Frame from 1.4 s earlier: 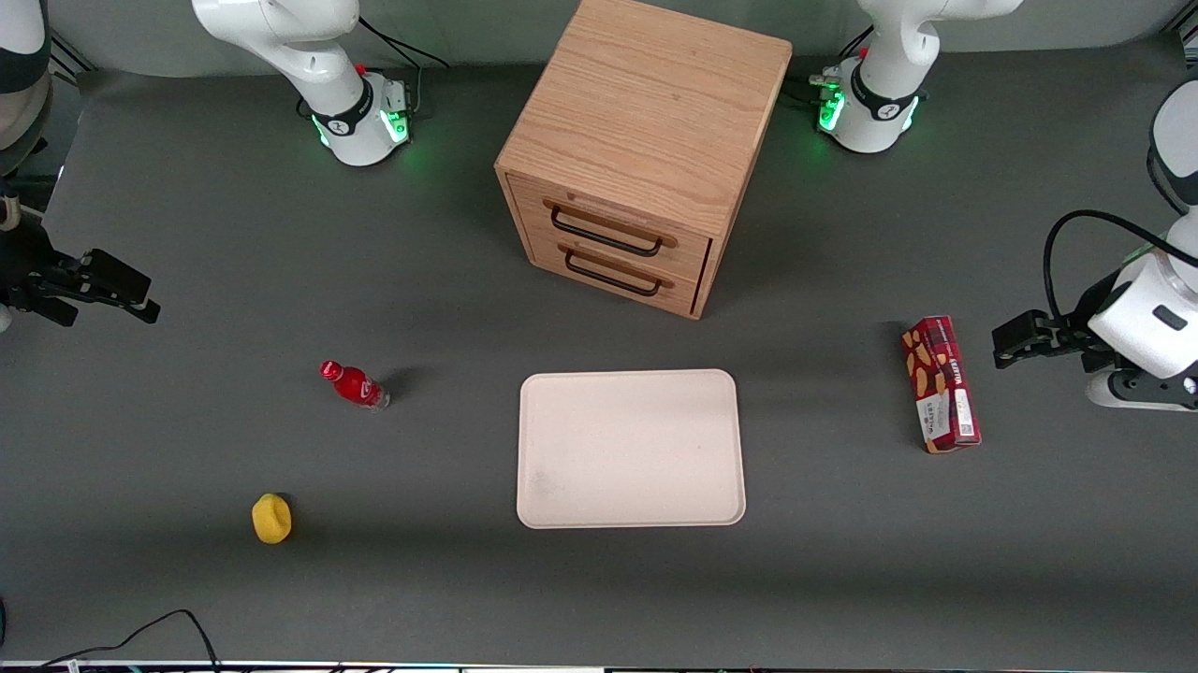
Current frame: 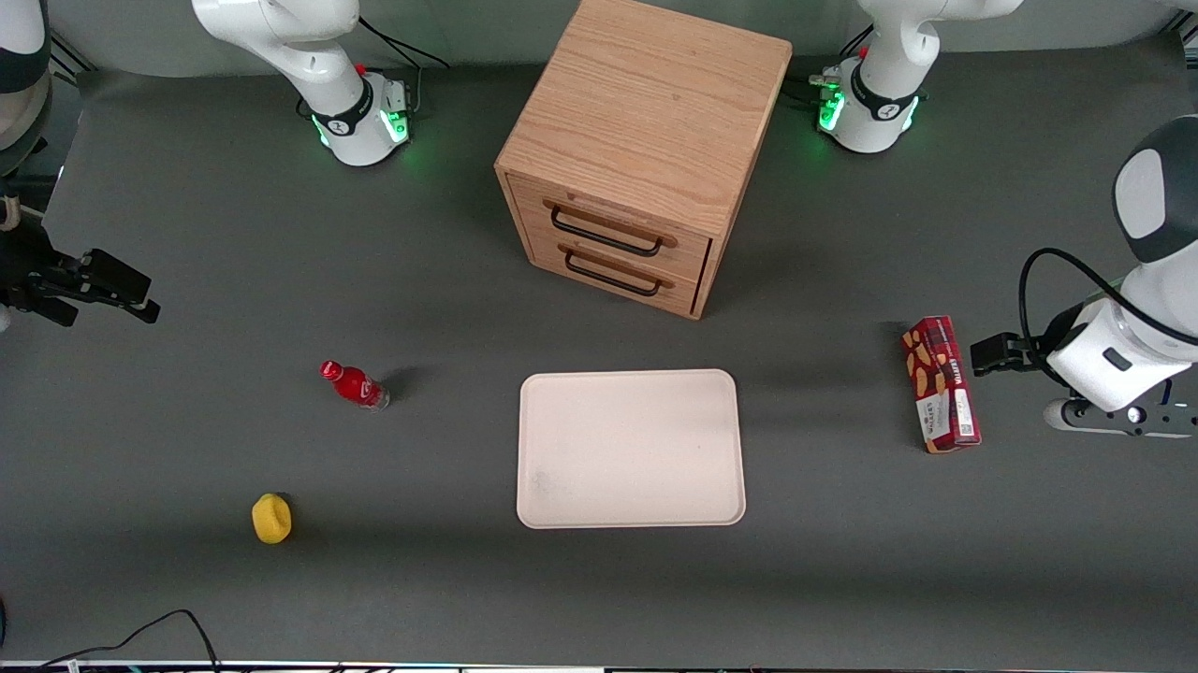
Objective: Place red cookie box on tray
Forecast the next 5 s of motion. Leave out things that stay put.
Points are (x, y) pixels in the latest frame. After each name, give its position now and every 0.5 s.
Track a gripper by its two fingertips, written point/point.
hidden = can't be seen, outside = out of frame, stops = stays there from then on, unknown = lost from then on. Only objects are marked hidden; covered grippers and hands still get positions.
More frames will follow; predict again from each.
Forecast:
red cookie box: (942, 383) (942, 383) (942, 383) (942, 383) (942, 383) (941, 383) (937, 385) (924, 389) (835, 400) (729, 408) (722, 426)
gripper: (980, 369)/(1055, 373) (984, 368)/(1059, 374) (987, 369)/(1063, 374) (991, 367)/(1065, 370) (963, 376)/(1024, 377) (940, 371)/(992, 371) (949, 381)/(969, 381) (930, 386)/(936, 386) (827, 401)/(832, 400) (728, 404)/(733, 404) (721, 424)/(725, 423)

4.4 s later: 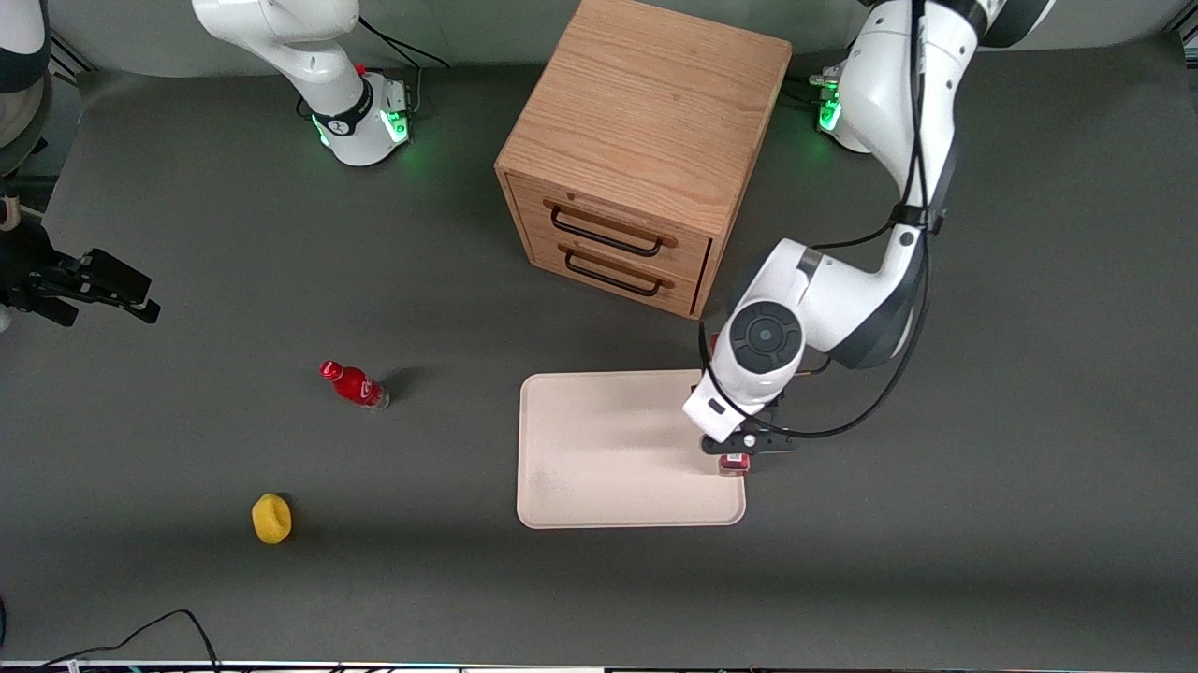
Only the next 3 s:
red cookie box: (730, 406) (723, 423) (720, 431) stops
gripper: (731, 404)/(735, 403) (722, 421)/(726, 421) (715, 432)/(719, 431) (700, 436)/(735, 432) (754, 440)/(816, 430) (891, 424)/(962, 416) (970, 390)/(1048, 381)

